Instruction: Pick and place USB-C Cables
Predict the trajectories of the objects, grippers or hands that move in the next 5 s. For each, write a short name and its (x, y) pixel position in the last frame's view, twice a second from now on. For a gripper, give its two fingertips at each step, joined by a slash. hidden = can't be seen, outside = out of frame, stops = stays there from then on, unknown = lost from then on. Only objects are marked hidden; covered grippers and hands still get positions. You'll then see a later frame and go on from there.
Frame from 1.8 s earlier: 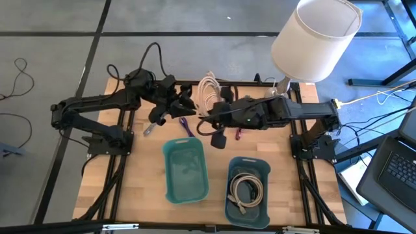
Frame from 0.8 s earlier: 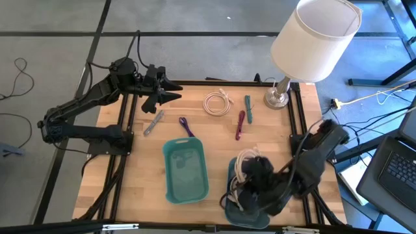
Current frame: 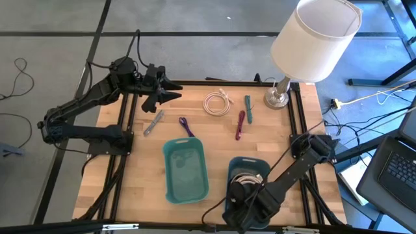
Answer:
thick white coiled cable: (246, 185) (250, 189) (253, 192) stops
dark blue plastic bin: (247, 192) (251, 193) (255, 193) stops
robot's right gripper: (236, 206)/(237, 205) (237, 207)/(238, 206) (239, 206)/(240, 204) (240, 200)/(247, 195) (224, 159)/(229, 153) (213, 116)/(216, 110) (209, 115)/(211, 110) (209, 114)/(211, 109) (211, 116)/(213, 111) (209, 114)/(211, 109) (210, 112)/(211, 109)

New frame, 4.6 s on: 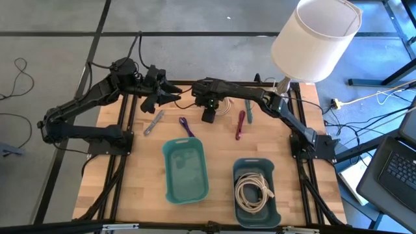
small white coiled cable: (217, 103) (216, 103) (216, 102) (215, 102) (215, 102) (215, 102) (216, 103) (222, 103) hidden (243, 168) (252, 187)
robot's left gripper: (182, 92)/(180, 98) (182, 95)/(180, 101) (182, 96)/(180, 102) (182, 97)/(180, 103) (181, 101)/(178, 106) (180, 101)/(178, 106) (180, 102)/(178, 107) (180, 102)/(178, 108) (180, 101)/(178, 107) (181, 95)/(180, 101) (181, 94)/(180, 101)
robot's right gripper: (210, 113)/(211, 108) (211, 111)/(211, 110) (211, 113)/(211, 113) (204, 108)/(204, 108) (208, 115)/(211, 106) (210, 118)/(213, 110) (212, 114)/(212, 113) (218, 113)/(218, 112) (221, 135)/(221, 134) (237, 176)/(238, 174) (247, 199)/(248, 198)

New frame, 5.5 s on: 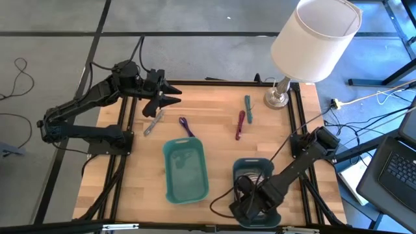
small white coiled cable: (254, 190) (258, 194) stops
robot's left gripper: (181, 94)/(180, 100) (181, 93)/(180, 100) (181, 93)/(180, 100) (181, 93)/(180, 99) (179, 101)/(178, 107) (176, 105)/(175, 111) (176, 99)/(177, 104) stops
robot's right gripper: (245, 203)/(246, 202) (247, 205)/(248, 204) (244, 204)/(250, 200) (244, 178)/(250, 174) (211, 134)/(218, 129) (233, 115)/(238, 110) (242, 126)/(248, 123) (246, 116)/(252, 115) (247, 114)/(252, 113) (247, 115)/(253, 114) (246, 122)/(252, 121)

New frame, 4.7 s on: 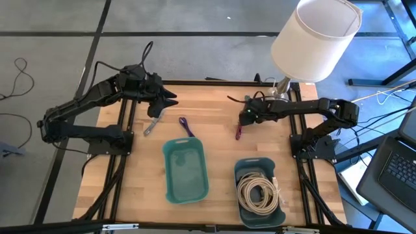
teal bundled cable: (248, 109) (248, 109) (245, 109) (226, 100) (213, 88) (205, 92) (202, 92) (198, 97) (197, 103) (178, 123) (173, 137)
robot's left gripper: (177, 97)/(178, 103) (177, 97)/(178, 103) (177, 97)/(178, 103) (177, 95)/(179, 100) (201, 88)/(199, 94) (209, 92)/(205, 100) (209, 94)/(203, 103) (204, 104)/(204, 105) (203, 107)/(202, 108) (177, 124)/(176, 125) (171, 150)/(171, 151)
robot's right gripper: (248, 118)/(254, 117) (247, 122)/(252, 121) (248, 121)/(248, 121) (236, 117)/(236, 116) (220, 109)/(221, 108) (213, 111)/(213, 110) (210, 111)/(211, 110) (209, 112)/(210, 111) (223, 112)/(228, 100) (254, 126)/(260, 118) (252, 119)/(258, 110)

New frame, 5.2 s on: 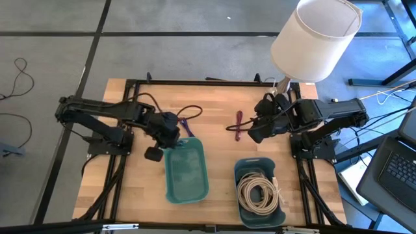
teal bundled cable: (176, 140) (181, 147) (183, 155) (186, 162) stops
robot's left gripper: (174, 147)/(174, 148) (180, 152)/(179, 153) (181, 153)/(181, 153) (185, 166)/(184, 167) (188, 160)/(184, 163) (180, 132)/(178, 140) (145, 104)/(151, 107) (144, 120)/(150, 122) (151, 117)/(157, 122) (152, 120)/(158, 126) (152, 120)/(153, 121)

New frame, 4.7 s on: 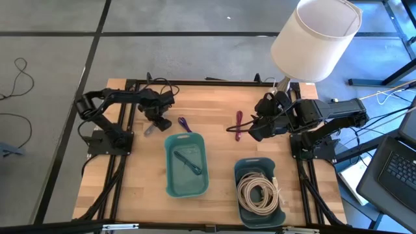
gray bundled cable: (153, 124) (159, 126) (165, 128) (171, 130) (175, 143) (180, 156) (183, 165) (183, 167) (183, 170) stops
robot's left gripper: (154, 122)/(157, 125) (148, 117)/(148, 118) (170, 114)/(170, 115) (176, 133)/(175, 134) (171, 135)/(171, 136) (181, 160)/(181, 161) (189, 161)/(188, 161) (195, 162)/(194, 163) (192, 161)/(188, 166) (187, 143)/(184, 150) (167, 94)/(170, 99)
robot's right gripper: (251, 116)/(258, 107) (252, 115)/(259, 106) (253, 111)/(260, 102) (253, 108)/(260, 100) stops

